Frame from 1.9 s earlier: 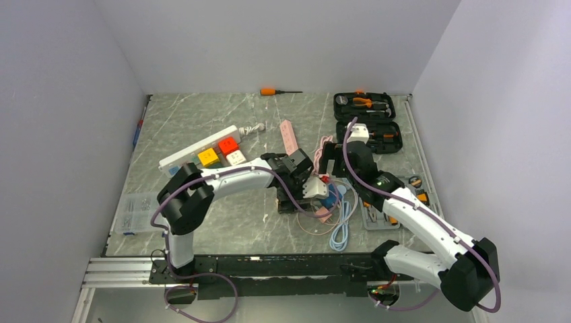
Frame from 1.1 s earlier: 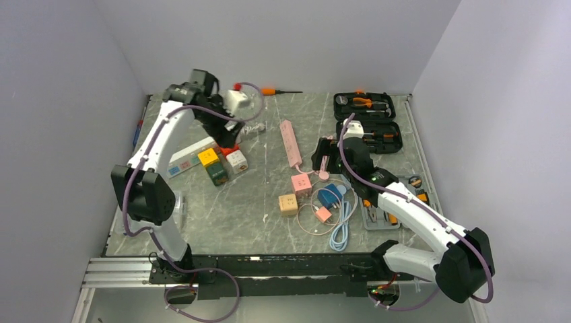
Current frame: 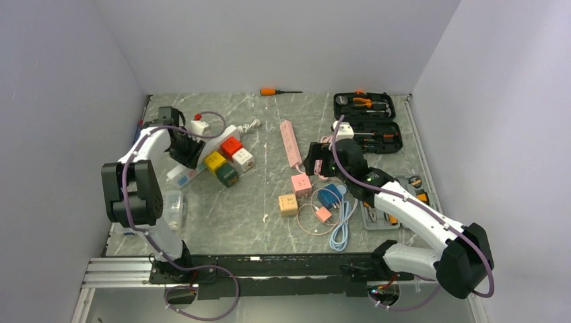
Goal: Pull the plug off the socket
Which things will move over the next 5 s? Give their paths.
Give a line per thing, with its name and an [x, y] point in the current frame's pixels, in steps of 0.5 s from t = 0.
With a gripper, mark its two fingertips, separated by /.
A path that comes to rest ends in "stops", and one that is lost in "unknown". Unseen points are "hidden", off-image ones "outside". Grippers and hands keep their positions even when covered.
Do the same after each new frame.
white power strip: [204, 156] [222, 167] [227, 176] stops
yellow cube plug: [215, 162] [237, 169] [239, 183] stops
dark green cube plug: [227, 175] [253, 174] [252, 196] stops
red cube plug: [231, 147] [244, 148] [257, 167] [257, 167] [257, 167] [257, 167] [257, 167] hidden hidden [258, 166] hidden
white cube plug: [243, 160] [260, 154] [268, 180] [269, 180] [269, 180] [269, 180] [269, 180] hidden hidden hidden hidden
robot's left gripper: [188, 162]/[197, 168] [212, 176]/[220, 184] [210, 187]/[216, 193] [194, 179]/[212, 191] [162, 145]/[184, 152] [187, 165]/[207, 175] [199, 179]/[214, 188] [203, 187]/[214, 194] stops
robot's right gripper: [305, 162]/[329, 160] [302, 164]/[326, 161] [293, 165]/[317, 160] [272, 171]/[295, 160] [263, 151]/[287, 145] [245, 168]/[267, 157] [240, 184]/[259, 169] [236, 191]/[254, 176] [233, 193]/[248, 179] stops

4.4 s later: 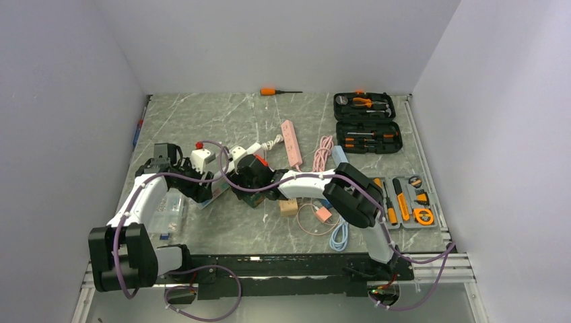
white power strip: [227, 176] [227, 176] [227, 175] [227, 175] [223, 168] [220, 162] [218, 166] [217, 171] stops
yellow cube plug: [239, 183] [241, 183] [242, 183] [242, 184] [243, 186] [245, 199] [244, 207] stops
dark green cube plug: [252, 195] [255, 195] [256, 195] [257, 195] [257, 197] [261, 211] [261, 218] stops
red cube plug: [258, 166] hidden hidden hidden [247, 152] [248, 151] [248, 157] [248, 165] stops
white cube plug: hidden hidden hidden hidden hidden [260, 162] [259, 168] [259, 178] stops
robot's left gripper: [199, 187]/[212, 197] [201, 187]/[213, 196] [205, 184]/[218, 193] [210, 183]/[223, 192] [212, 180]/[217, 184] [208, 175]/[214, 179] [205, 180]/[210, 184] [204, 183]/[209, 188] stops
robot's right gripper: [233, 190]/[245, 180] [233, 190]/[245, 180] [236, 190]/[248, 180] [236, 190]/[247, 181] [234, 189]/[246, 180] [241, 212]/[252, 201] [238, 212]/[250, 196] [253, 159]/[271, 144] [246, 169]/[262, 154] [238, 177]/[254, 163] [241, 175]/[251, 166]

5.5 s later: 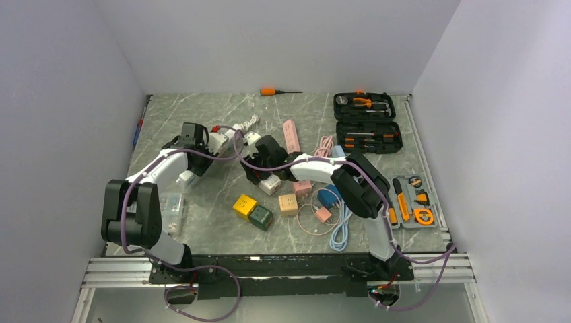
robot's left gripper: [196, 167]/[202, 171] [188, 166]/[195, 170] [180, 161]/[196, 168] [188, 154]/[206, 165] [186, 158]/[204, 169] [185, 154]/[203, 165] [185, 154]/[203, 165] [185, 152]/[203, 163] [183, 150]/[203, 164] [186, 153]/[206, 167] [188, 160]/[208, 173]
robot's right gripper: [249, 178]/[260, 168] [253, 183]/[265, 172] [247, 164]/[267, 151] [231, 127]/[256, 128] [252, 96]/[272, 116] [259, 88]/[276, 111] [273, 81]/[287, 106] [256, 78]/[270, 99] [288, 152]/[312, 157] [287, 162]/[305, 160] [282, 179]/[291, 175]

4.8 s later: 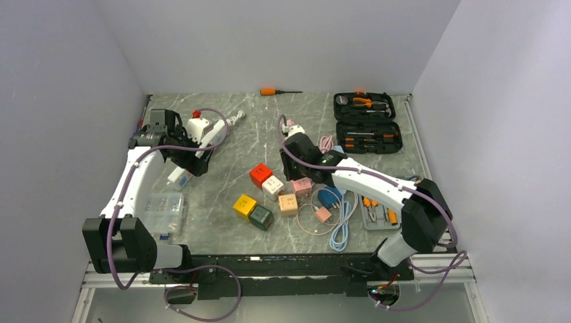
yellow cube plug: [244, 206] [244, 206] [244, 206] hidden hidden hidden [229, 209] [236, 212] [238, 214] stops
dark green cube plug: [261, 217] [261, 217] [261, 217] [250, 225] [233, 231] [222, 225] stops
robot's left gripper: [187, 157]/[207, 170] [187, 162]/[207, 176] [186, 168]/[205, 183] [181, 166]/[201, 182] [175, 161]/[197, 177] [163, 157]/[187, 170] [165, 161]/[189, 174] [168, 160]/[191, 174] [168, 160]/[191, 174] [171, 162]/[193, 177] [171, 164]/[192, 179]
robot's right gripper: [285, 173]/[291, 170] [279, 191]/[288, 186] [271, 207]/[275, 203] [259, 219]/[261, 216] [242, 226]/[244, 222] [224, 221]/[232, 204] [217, 197]/[225, 184] [236, 193]/[243, 184] [241, 190]/[249, 181] [230, 201]/[241, 180] [231, 222]/[236, 200]

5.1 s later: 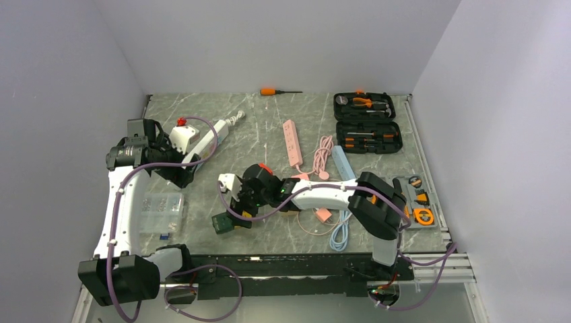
yellow cube plug: [241, 219] [242, 219] [243, 222] hidden [252, 207] [269, 210] [252, 194] [240, 198] [235, 200] [238, 198] [260, 203]
dark green cube plug: [222, 223] [222, 222] [223, 220] [224, 216] [234, 202] [254, 201] [238, 186] [223, 195] [218, 198] [221, 196] [218, 186]
robot's left gripper: [171, 164]/[192, 179] [171, 164]/[192, 179] [171, 164]/[192, 179] [175, 167]/[195, 183] [191, 168]/[205, 193] [211, 173]/[214, 203] [225, 187]/[226, 214] [227, 180]/[227, 204] [229, 185]/[228, 200] [231, 182]/[230, 197] [238, 179]/[236, 193]
robot's right gripper: [232, 225]/[236, 202] [241, 231]/[245, 209] [239, 236]/[242, 214] [237, 229]/[240, 213] [245, 218]/[253, 203] [266, 222]/[278, 209] [249, 207]/[262, 195] [239, 209]/[246, 196] [234, 211]/[239, 198] [238, 210]/[244, 197] [245, 207]/[253, 194]

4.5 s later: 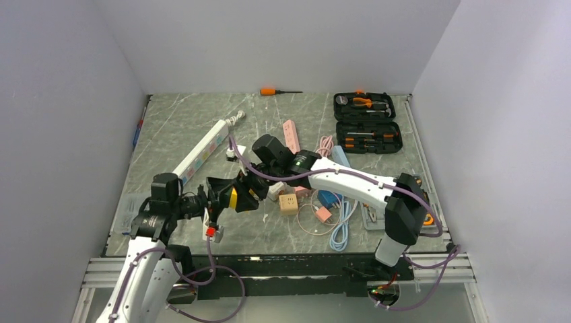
yellow cube plug: [238, 198] [262, 203] [293, 196] [313, 181] [318, 177] [313, 179] stops
dark green cube plug: [221, 196] [218, 186] [215, 183] [219, 193] [237, 197] [245, 201] [270, 220] [280, 221] [288, 221] stops
pink cube plug: [302, 185] hidden [302, 185] [302, 185] [302, 185] [297, 185] [294, 183] [292, 181] stops
tan cube plug: [288, 204] hidden [288, 204] [288, 204] [288, 204] [288, 204] hidden hidden hidden hidden [298, 196]
robot's left gripper: [232, 182]/[230, 196] [238, 179]/[236, 193] [224, 171]/[221, 185] [230, 183]/[224, 197] [248, 195]/[238, 208] [253, 195]/[245, 211] [271, 214]/[266, 230] [274, 216]/[270, 231] [294, 212]/[288, 234] [291, 198]/[286, 223] [221, 139]/[229, 162]
robot's right gripper: [239, 209]/[245, 196] [246, 207]/[254, 194] [291, 222]/[303, 212] [307, 177]/[323, 174] [312, 177]/[333, 174] [313, 163]/[339, 163] [314, 162]/[340, 163] [318, 161]/[345, 163] [322, 167]/[349, 169] [321, 166]/[348, 167] [299, 165]/[323, 163]

